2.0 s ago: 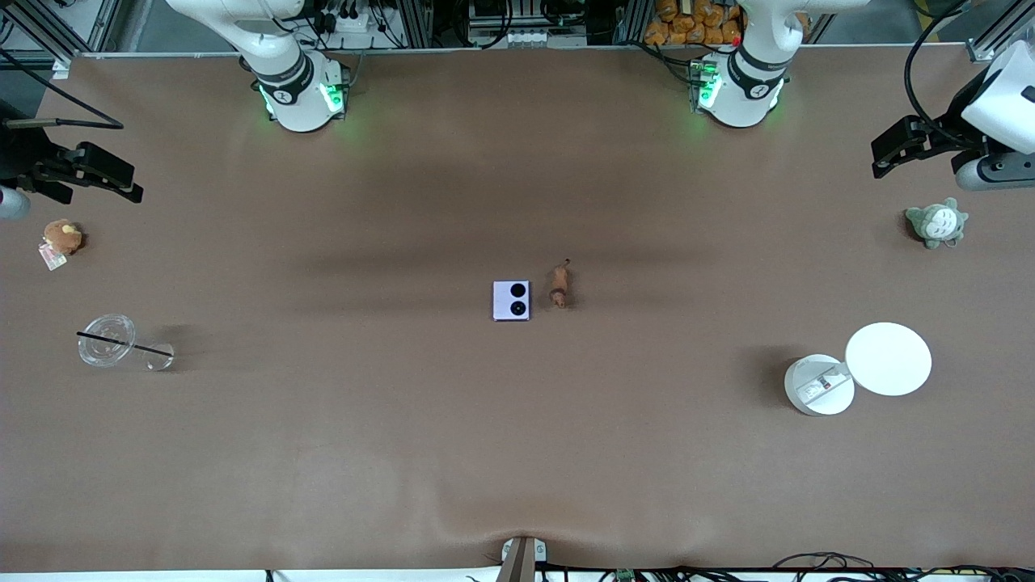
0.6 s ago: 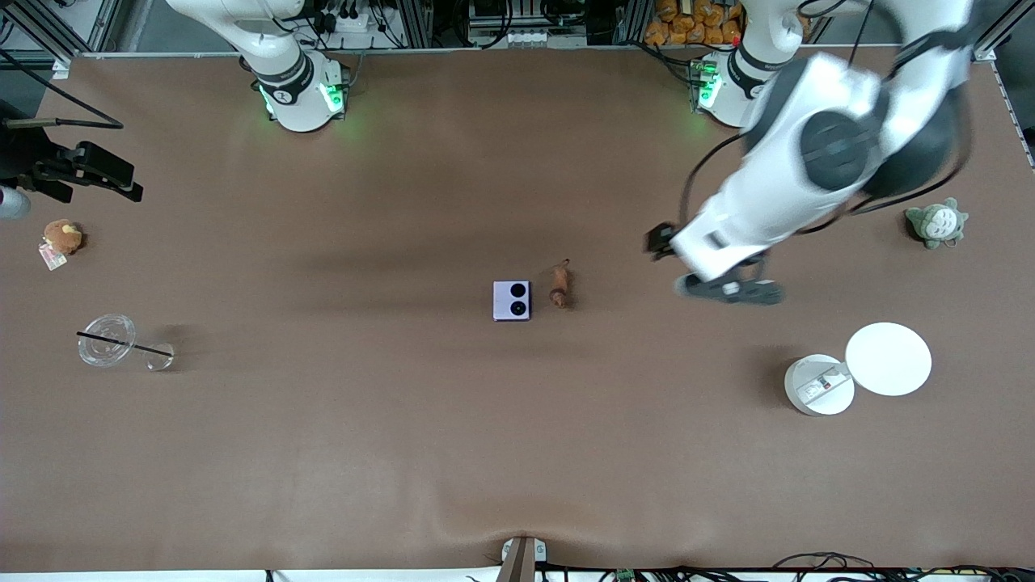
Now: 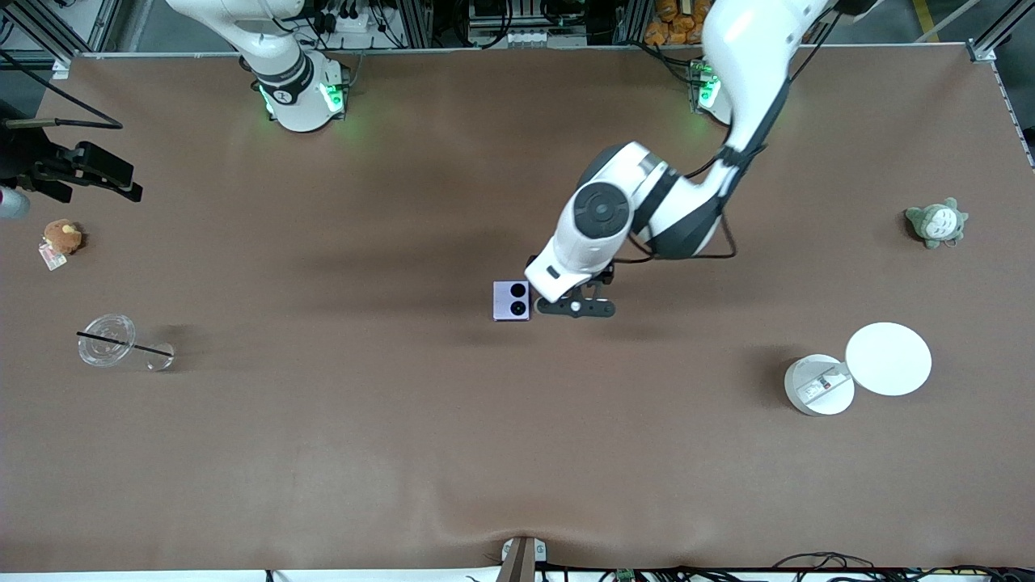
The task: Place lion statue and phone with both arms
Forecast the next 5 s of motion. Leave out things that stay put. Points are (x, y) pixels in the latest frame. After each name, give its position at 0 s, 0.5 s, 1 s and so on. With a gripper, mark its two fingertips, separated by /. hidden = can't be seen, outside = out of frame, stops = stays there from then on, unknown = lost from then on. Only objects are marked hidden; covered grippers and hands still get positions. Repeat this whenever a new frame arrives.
robot's left gripper: (541, 281)/(585, 283) (543, 293)/(573, 293) (565, 299)/(581, 298) (674, 329)/(693, 328) (737, 354)/(756, 354) (747, 368)/(764, 369) (742, 375)/(763, 377) (757, 378)/(807, 380) (821, 334)/(887, 335) (897, 284)/(969, 278) (934, 228)/(1011, 219)
robot's right gripper: (73, 196)/(138, 195) (74, 197)/(138, 196) (68, 197)/(133, 197) (68, 197)/(133, 197) (85, 227)/(150, 225) (221, 263)/(280, 248) (313, 301)/(361, 285) (353, 318)/(403, 309) (418, 313)/(465, 316) (425, 319)/(471, 322) (460, 323)/(503, 321)

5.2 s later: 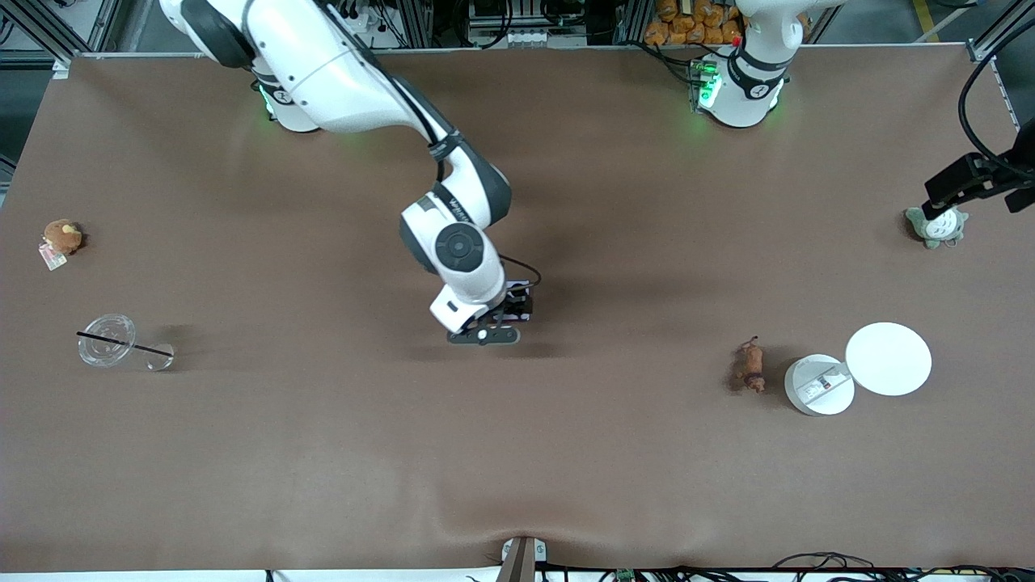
lavender flip phone: (511, 301) hidden hidden hidden (471, 338) (340, 349) (246, 344) (210, 336) (208, 337) (213, 340) (215, 341)
robot's left gripper: (930, 216)/(1007, 207) (926, 195)/(1000, 186) (915, 189)/(987, 180) (914, 187)/(985, 178) (893, 186)/(964, 180) (885, 185)/(956, 180) (866, 183)/(937, 180) (866, 185)/(937, 181) (869, 186)/(940, 181) (873, 185)/(944, 180) (882, 182)/(953, 177)
robot's right gripper: (475, 316)/(517, 314) (487, 308)/(528, 308) (492, 307)/(533, 307) (493, 306)/(531, 306) (477, 326)/(513, 328) (310, 359)/(353, 358) (214, 350)/(256, 347) (182, 340)/(222, 340) (180, 341)/(223, 340) (174, 345)/(222, 344) (150, 336)/(204, 337)

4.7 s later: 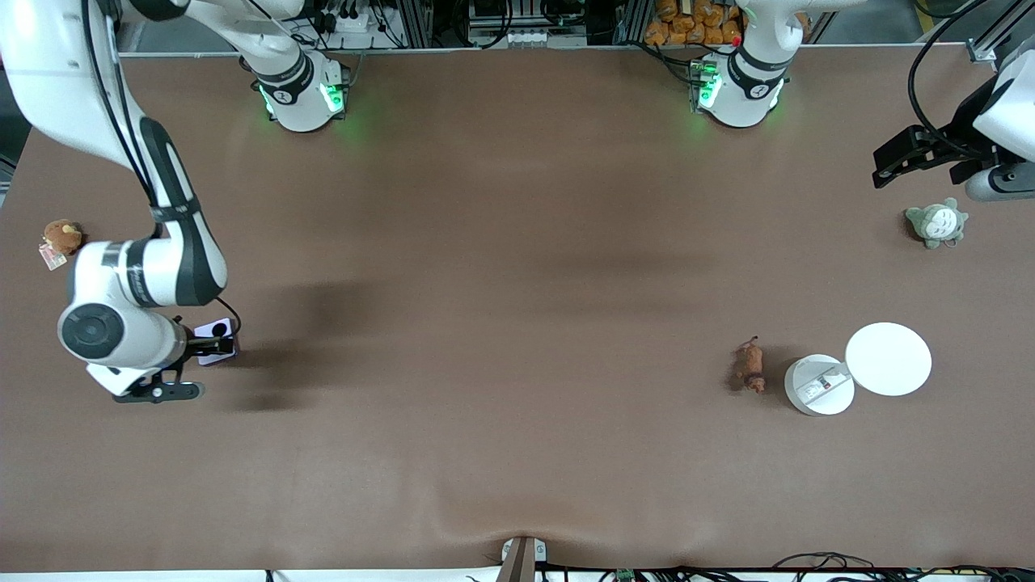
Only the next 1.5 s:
robot's right gripper: (168, 351)/(218, 349) (148, 312)/(204, 312) (131, 217)/(195, 213) (88, 187)/(155, 186)

